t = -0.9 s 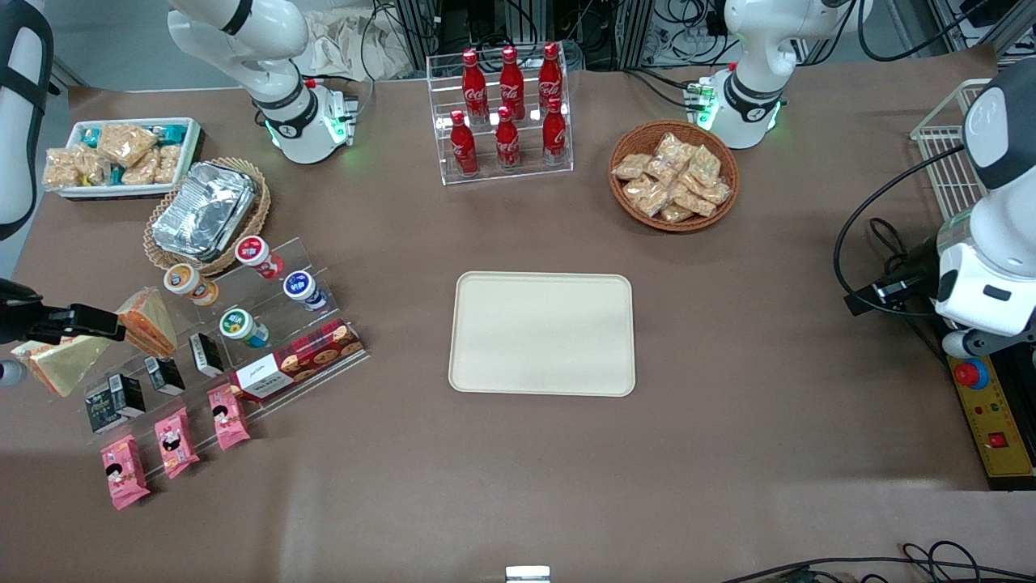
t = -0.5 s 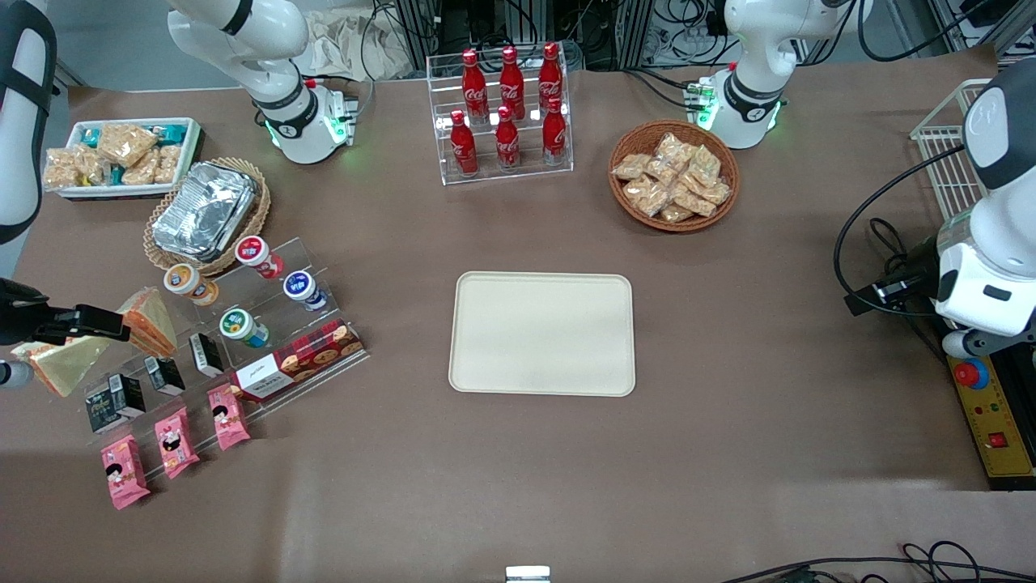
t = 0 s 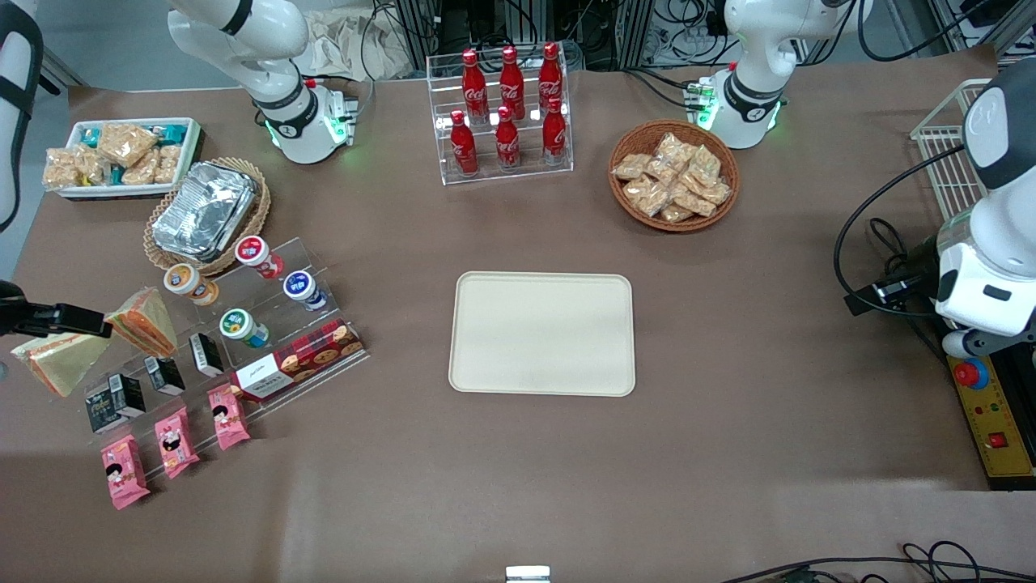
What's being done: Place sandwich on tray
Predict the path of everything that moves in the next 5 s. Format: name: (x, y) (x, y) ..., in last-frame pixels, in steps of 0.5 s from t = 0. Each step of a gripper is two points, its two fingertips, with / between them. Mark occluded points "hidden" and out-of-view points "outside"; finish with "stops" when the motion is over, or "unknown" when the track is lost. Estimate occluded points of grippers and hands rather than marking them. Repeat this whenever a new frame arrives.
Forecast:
wrapped triangular sandwich: (63, 355) (63, 355) (63, 355) (63, 355) (63, 355) (63, 354) (63, 348) (64, 351) (121, 354) (281, 341) (397, 336)
gripper: (51, 331)/(107, 332) outside/(52, 324) outside/(32, 335) outside/(44, 358) (25, 350)/(69, 365) (43, 356)/(71, 365) (46, 350)/(72, 357) (21, 356)/(51, 358) (68, 366)/(103, 358) (268, 347)/(298, 326) (412, 325)/(433, 300)

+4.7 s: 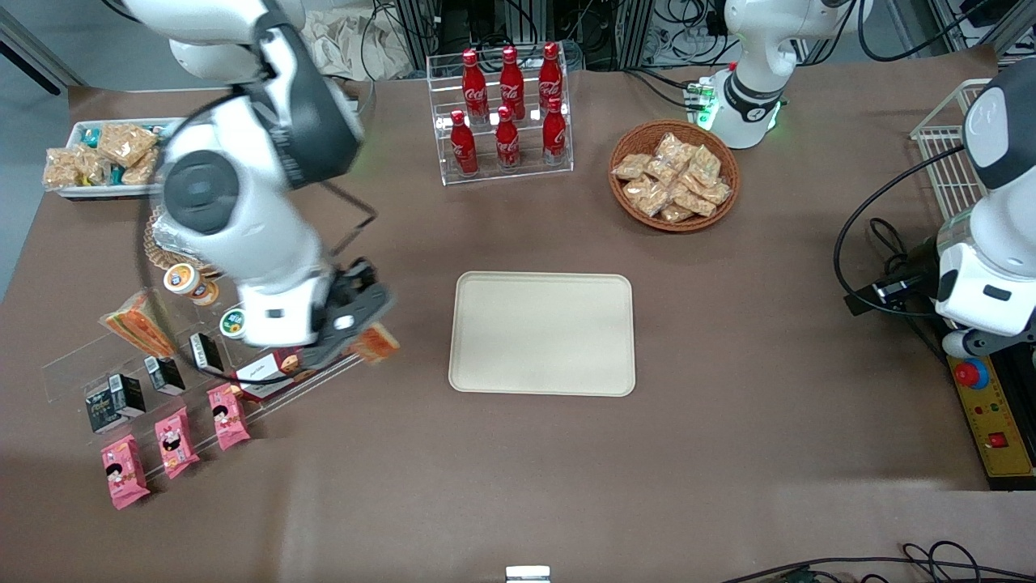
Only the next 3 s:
wrapped triangular sandwich: (359, 335) (432, 338) (504, 340) (510, 359) stops
gripper: (342, 334)/(368, 311) (459, 327)/(475, 301) (506, 354)/(513, 329) (516, 373)/(518, 349) (525, 374)/(527, 339) (481, 370)/(504, 326) (278, 385)/(329, 346)

